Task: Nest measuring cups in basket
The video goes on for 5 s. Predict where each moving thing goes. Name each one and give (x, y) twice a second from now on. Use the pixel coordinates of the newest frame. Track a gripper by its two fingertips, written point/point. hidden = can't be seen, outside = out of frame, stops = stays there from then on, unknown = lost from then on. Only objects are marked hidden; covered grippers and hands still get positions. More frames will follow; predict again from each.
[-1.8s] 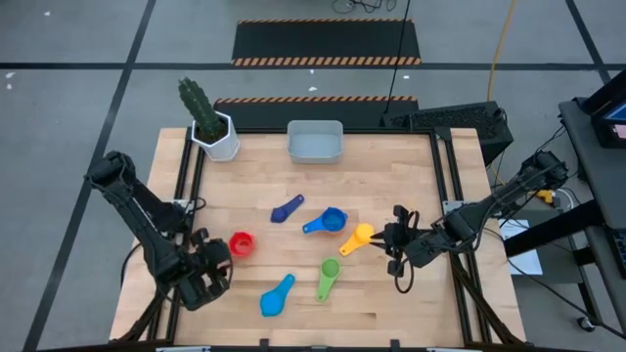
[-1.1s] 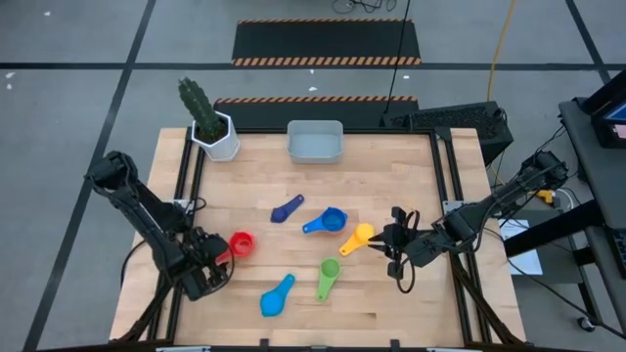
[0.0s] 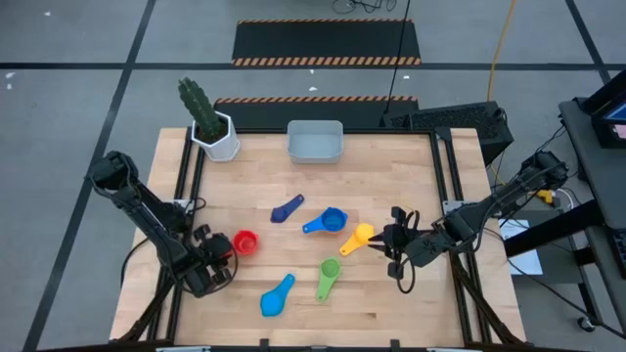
red measuring cup: (240, 245) (245, 244) (257, 246) (268, 251) (279, 252) (305, 242) (314, 243) stops
robot's left gripper: (228, 247)/(231, 255) (232, 245)/(235, 254) (246, 244)/(248, 253) (255, 243)/(255, 244) (264, 245)/(265, 245) (292, 224)/(292, 225) (302, 235)/(301, 235) (302, 234)/(302, 234) (306, 233)/(306, 233) stops
robot's right gripper: (368, 244)/(369, 240) (368, 243)/(368, 239) (368, 243)/(368, 239) (368, 243)/(368, 239) (368, 243)/(368, 239) (367, 241)/(368, 237) (368, 241)/(368, 237) (365, 243)/(366, 238) (339, 256)/(339, 246) (332, 255)/(331, 240) (331, 251)/(331, 248)

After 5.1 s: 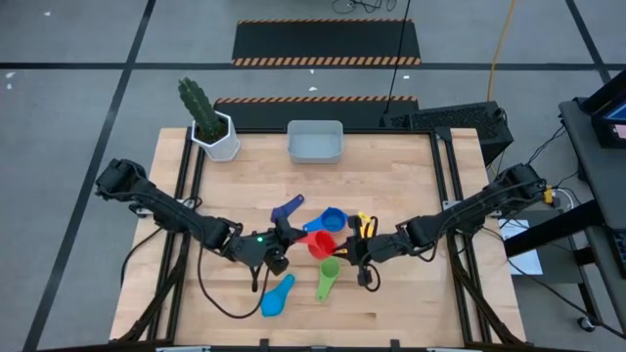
red measuring cup: (316, 243) (320, 239) (325, 228) (327, 221) stops
robot's left gripper: (308, 234)/(307, 235) (309, 229)/(308, 235) (291, 214)/(292, 229) (276, 224)/(279, 236) (271, 234)/(274, 242) (272, 235)/(274, 243) (272, 235)/(274, 243) (274, 226)/(277, 233) (290, 206)/(295, 222) (307, 185)/(311, 198) (311, 189)/(312, 198)
robot's right gripper: (331, 251)/(331, 250) (331, 248)/(331, 248) (340, 242)/(340, 242) (340, 229)/(340, 229) (341, 226)/(341, 226) (341, 223)/(341, 223) (342, 226)/(341, 223) (341, 226)/(338, 220) (346, 239)/(344, 232) (355, 260)/(353, 252) (358, 263)/(356, 256)

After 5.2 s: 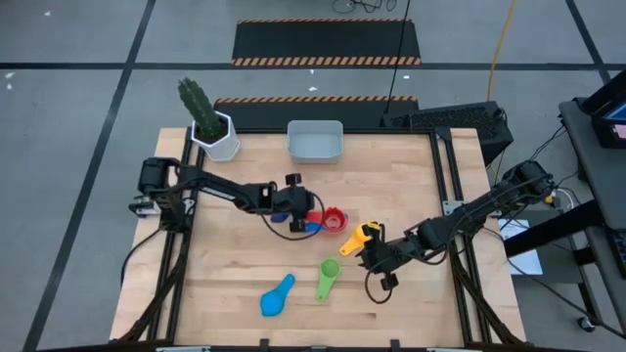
robot's left gripper: (312, 197)/(313, 206) (315, 207)/(315, 217) (308, 206)/(309, 215) (307, 216)/(310, 231) (305, 216)/(312, 240) (305, 214)/(313, 238) (309, 217)/(317, 239) (312, 221)/(317, 235) (313, 224)/(316, 232) (313, 221)/(316, 232) (314, 219)/(316, 226)
robot's right gripper: (358, 263)/(356, 256) (359, 263)/(357, 255) (359, 263)/(357, 255) (356, 255)/(355, 248) (352, 239)/(350, 232) (345, 238)/(343, 230) (344, 238)/(343, 230) (345, 238)/(343, 231) (345, 238)/(343, 231) (346, 243)/(344, 236) (346, 245)/(345, 238)

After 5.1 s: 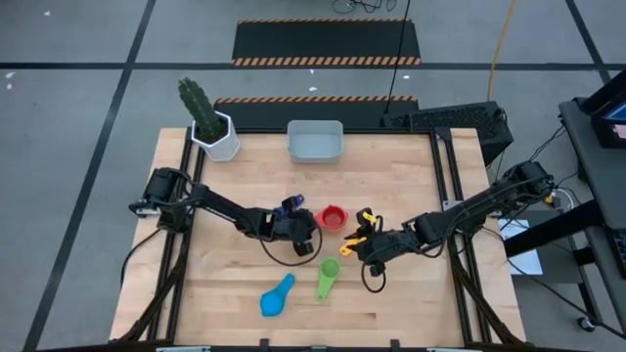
light blue measuring cup: (277, 297) (277, 297) (277, 297) (277, 297) (276, 297) (276, 297) (277, 296) (278, 299) (284, 290) (293, 273) (301, 258)
robot's left gripper: (314, 218)/(317, 227) (306, 216)/(312, 233) (295, 246)/(297, 261) (296, 270)/(295, 285) (301, 274)/(298, 289) (298, 269)/(292, 285) (293, 270)/(287, 283) (293, 280)/(291, 284) (295, 274)/(295, 275) (295, 252)/(295, 252) (299, 244)/(299, 244)
robot's right gripper: (346, 245)/(345, 238) (347, 247)/(345, 240) (349, 260)/(347, 253) (351, 294)/(349, 286) (358, 299)/(356, 290) (358, 297)/(357, 288) (359, 297)/(357, 288) (359, 298)/(358, 289) (360, 298)/(358, 289) (353, 286)/(352, 277) (341, 270)/(339, 262)

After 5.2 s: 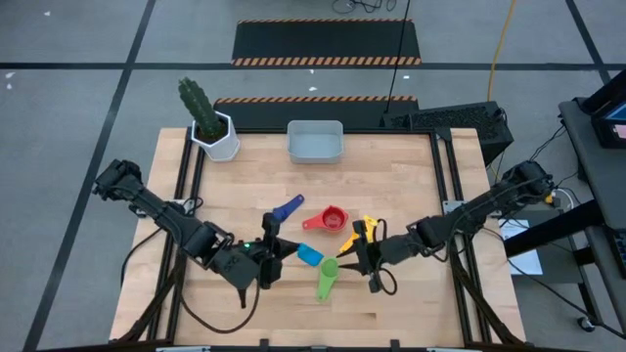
light blue measuring cup: (304, 252) (303, 247) (310, 247) (317, 247) (322, 246) (326, 237) (329, 219) (330, 210) (327, 215) stops
robot's left gripper: (300, 245)/(300, 245) (298, 242)/(298, 243) (302, 246)/(302, 246) (314, 246)/(314, 246) (314, 245)/(313, 246) (309, 228)/(310, 240) (297, 228)/(300, 239) (292, 231)/(295, 241) stops
robot's right gripper: (338, 265)/(336, 257) (334, 255)/(330, 241) (333, 257)/(329, 241) (334, 260)/(330, 249) (335, 257)/(334, 256) (335, 247)/(335, 247) (337, 229)/(337, 229) (339, 220)/(339, 220) (338, 223)/(338, 222) stops

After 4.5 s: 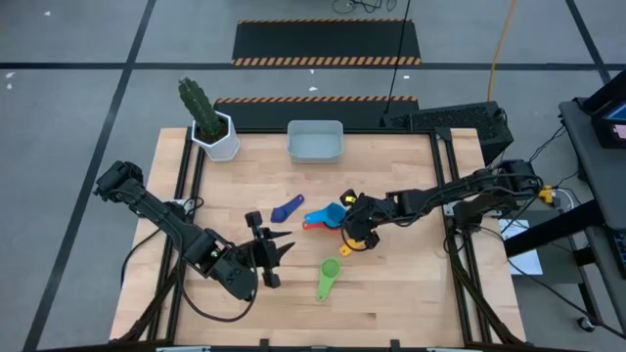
robot's left gripper: (292, 232)/(295, 241) (292, 233)/(295, 243) (294, 230)/(296, 240) (296, 213)/(302, 228) (302, 206)/(310, 225) (305, 206)/(312, 229) (309, 209)/(316, 231) (308, 209)/(313, 231) stops
robot's right gripper: (340, 225)/(339, 222) (340, 225)/(338, 222) (340, 226)/(338, 221) (340, 229)/(338, 223) (349, 230)/(347, 224) (355, 229)/(354, 222) stops

